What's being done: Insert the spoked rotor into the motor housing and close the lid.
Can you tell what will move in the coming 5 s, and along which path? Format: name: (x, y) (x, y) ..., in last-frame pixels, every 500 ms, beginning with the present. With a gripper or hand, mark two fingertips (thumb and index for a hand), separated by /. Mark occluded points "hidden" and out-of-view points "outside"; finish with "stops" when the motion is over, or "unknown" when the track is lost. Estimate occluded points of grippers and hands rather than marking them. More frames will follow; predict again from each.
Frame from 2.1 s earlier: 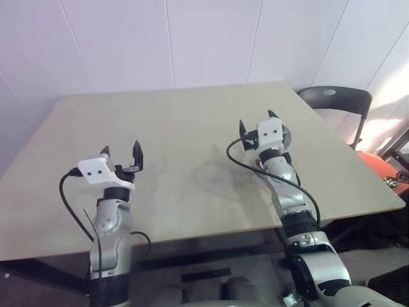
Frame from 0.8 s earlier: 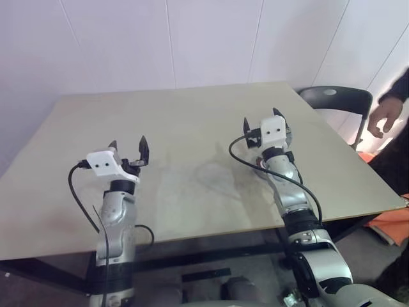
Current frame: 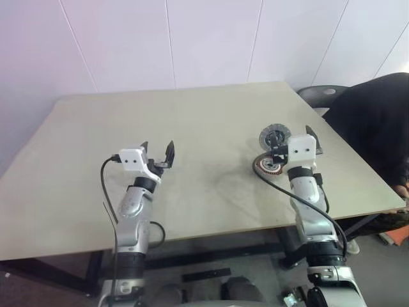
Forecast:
silver spoked rotor: hidden hidden hidden hidden (387, 171) (384, 176) (398, 174) (397, 170) (397, 171) stops
left gripper: (147, 141)/(172, 141) (142, 146)/(167, 143) (131, 148)/(157, 144) (118, 148)/(145, 142) (116, 152)/(143, 145) (118, 142)/(146, 137) (119, 140)/(147, 135) (118, 143)/(145, 138) (115, 148)/(143, 143) (113, 153)/(140, 149) (99, 125)/(128, 122)
right gripper: (275, 131)/(306, 125) (268, 127)/(299, 119) (255, 124)/(285, 114) (242, 123)/(269, 111) (238, 126)/(265, 114) (240, 123)/(267, 113) (237, 137)/(263, 130) (231, 142)/(258, 135) (228, 141)/(255, 134) (225, 140)/(253, 133) (227, 130)/(254, 125)
hand on the left: outside outside outside (404, 166)/(405, 177) (378, 169)/(382, 177) outside (390, 171)/(391, 182) (387, 168)/(388, 181) (385, 164)/(383, 175) (383, 159)/(378, 169) (383, 153)/(377, 166)
hand on the right: (406, 189)/(405, 196) outside outside (396, 155)/(405, 163) (394, 166)/(401, 172) (385, 168)/(397, 177) (390, 163)/(398, 170) (391, 161)/(403, 171) (388, 162)/(403, 175) (385, 162)/(403, 178) (382, 161)/(403, 179)

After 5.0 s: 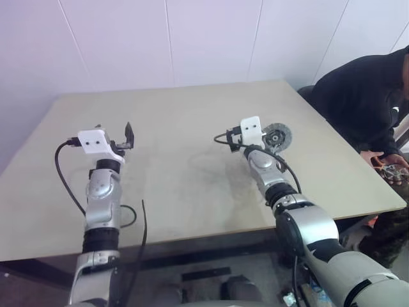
left gripper: (99, 125)/(128, 122) (66, 150)/(84, 133) (123, 137)/(150, 138) (118, 161)/(146, 159) (121, 157)/(150, 156) (127, 153)/(155, 151) (128, 157)/(156, 154) (126, 159)/(154, 156) (123, 159)/(151, 157) (124, 159)/(151, 156) (122, 169)/(150, 165)
right gripper: (227, 130)/(254, 125) (231, 123)/(259, 123) (208, 130)/(234, 124) (237, 141)/(261, 134) (241, 148)/(266, 140) (241, 152)/(268, 144) (239, 151)/(263, 143) (235, 151)/(259, 144) (233, 152)/(256, 145) (234, 152)/(257, 145) (234, 159)/(257, 150)
hand on the left: (383, 153)/(377, 166) (381, 157)/(379, 168) (375, 154)/(373, 165) (383, 166)/(380, 171) (381, 166)/(379, 172) (377, 166)/(378, 172) (379, 166)/(378, 172) (380, 162)/(377, 170) (381, 160)/(379, 170) (382, 160)/(378, 170) (381, 164)/(377, 169)

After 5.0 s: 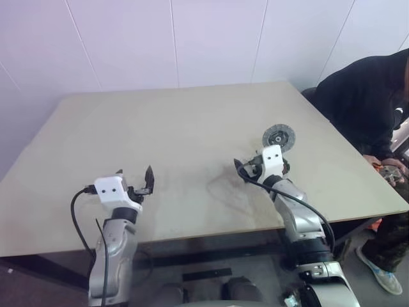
left gripper: (122, 169)/(150, 165) (113, 166)/(142, 162) (111, 157)/(141, 153) (108, 156)/(138, 154) (126, 150)/(154, 152) (141, 146)/(168, 149) (133, 146)/(160, 147) (130, 148)/(157, 149) (129, 145)/(157, 146) (123, 152)/(151, 152) (120, 155)/(148, 153)
right gripper: (234, 159)/(257, 150) (227, 155)/(249, 148) (226, 152)/(249, 145) (229, 153)/(251, 147) (244, 163)/(269, 157) (258, 164)/(284, 158) (246, 153)/(271, 148) (243, 152)/(269, 147) (243, 149)/(268, 144) (236, 152)/(262, 145) (234, 155)/(258, 148)
hand on the left: (381, 164)/(377, 169) (386, 167)/(381, 171) (408, 168)/(406, 175) (408, 169)/(407, 177) (408, 168)/(407, 175) outside outside outside outside outside outside
hand on the right: (382, 163)/(405, 175) (387, 166)/(406, 176) outside (398, 152)/(404, 153) outside outside outside outside outside outside outside

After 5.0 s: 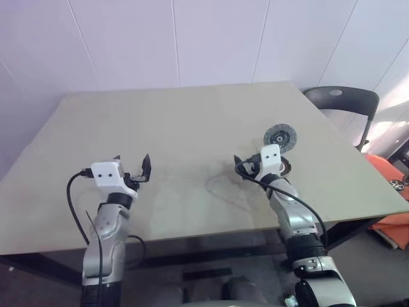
round motor housing with copper coils: (275, 167) (275, 167) (275, 167) (275, 167) (275, 167) (275, 167) (275, 167) (259, 165) (205, 164) (189, 175) (186, 177)
gray disc-shaped housing lid: (281, 138) (280, 138) (280, 138) (281, 138) (281, 138) (281, 138) (281, 138) (265, 137) (209, 138) (189, 146) (185, 148)
silver spoked rotor: hidden hidden hidden (362, 129) (235, 90) (152, 169) (142, 183) stops
left gripper: (120, 155)/(148, 153) (114, 157)/(142, 153) (107, 162)/(136, 155) (105, 162)/(134, 155) (114, 156)/(142, 150) (120, 156)/(147, 151) (117, 160)/(144, 155) (113, 158)/(142, 153) (114, 158)/(142, 154) stops
right gripper: (234, 155)/(258, 148) (230, 148)/(253, 140) (222, 145)/(243, 136) (220, 145)/(241, 136) (227, 139)/(248, 129) (233, 141)/(255, 131) (233, 142)/(256, 133) (239, 141)/(262, 132) (247, 142)/(272, 133) (239, 145)/(263, 135) (234, 144)/(260, 137)
hand on the left: outside outside outside (373, 112)/(377, 93) (235, 78)/(240, 92) (160, 150)/(165, 156) (195, 143)/(198, 150) (232, 149)/(239, 154) (203, 146)/(207, 148) (216, 136)/(216, 146) (215, 134)/(212, 159)
hand on the right: outside outside outside (352, 120)/(340, 132) (325, 222)/(334, 239) (321, 214)/(328, 230) (320, 213)/(327, 231) (317, 210)/(325, 232) (318, 213)/(325, 233) (308, 210)/(315, 234) (304, 211)/(313, 235)

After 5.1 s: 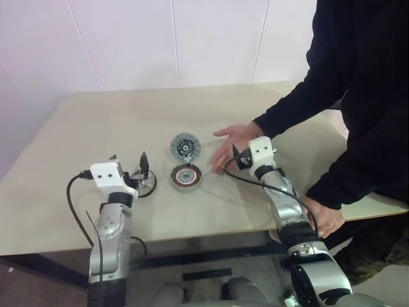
gray disc-shaped housing lid: (185, 148) (185, 148) (185, 148) (185, 148) (184, 148) (183, 148) (183, 152) (163, 174) stops
left gripper: (116, 154)/(144, 151) (116, 155)/(144, 153) (116, 155)/(144, 153) (116, 155)/(144, 152) (114, 156)/(143, 155) (114, 151)/(140, 158) (119, 141)/(141, 156) (130, 149)/(151, 163) (136, 151)/(152, 167) (140, 139)/(150, 161) (142, 149)/(150, 170)
right gripper: (233, 144)/(259, 138) (227, 148)/(254, 139) (226, 147)/(250, 138) (224, 147)/(247, 137) (208, 159)/(229, 145) (188, 172)/(204, 153) (194, 169)/(208, 153) (245, 139)/(259, 129) (230, 149)/(239, 135) (222, 150)/(229, 133) (223, 170)/(225, 152)
hand on the left: (214, 134)/(211, 162) (225, 152)/(225, 161) (264, 152)/(257, 140) outside outside outside outside outside outside outside outside

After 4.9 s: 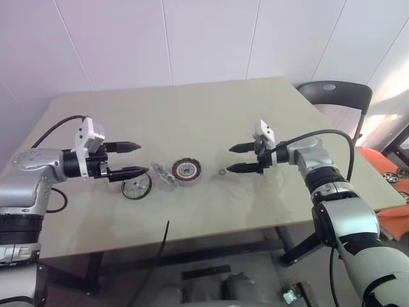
gray disc-shaped housing lid: (165, 174) (165, 174) (165, 174) (162, 174) (159, 174) (153, 168) (152, 168) (155, 165) (158, 161) stops
left gripper: (141, 147)/(149, 169) (144, 154)/(153, 175) (140, 153)/(151, 175) (139, 155)/(152, 176) (139, 157)/(152, 177) (141, 157)/(153, 177) (141, 158)/(153, 178) stops
right gripper: (226, 168)/(229, 150) (209, 179)/(210, 160) (186, 176)/(185, 169) (180, 190)/(181, 185) (176, 199)/(177, 195) (164, 184)/(166, 179) (161, 185)/(166, 178) (164, 180)/(169, 172) (168, 174)/(173, 167) (169, 177)/(174, 166) (178, 177)/(176, 168)

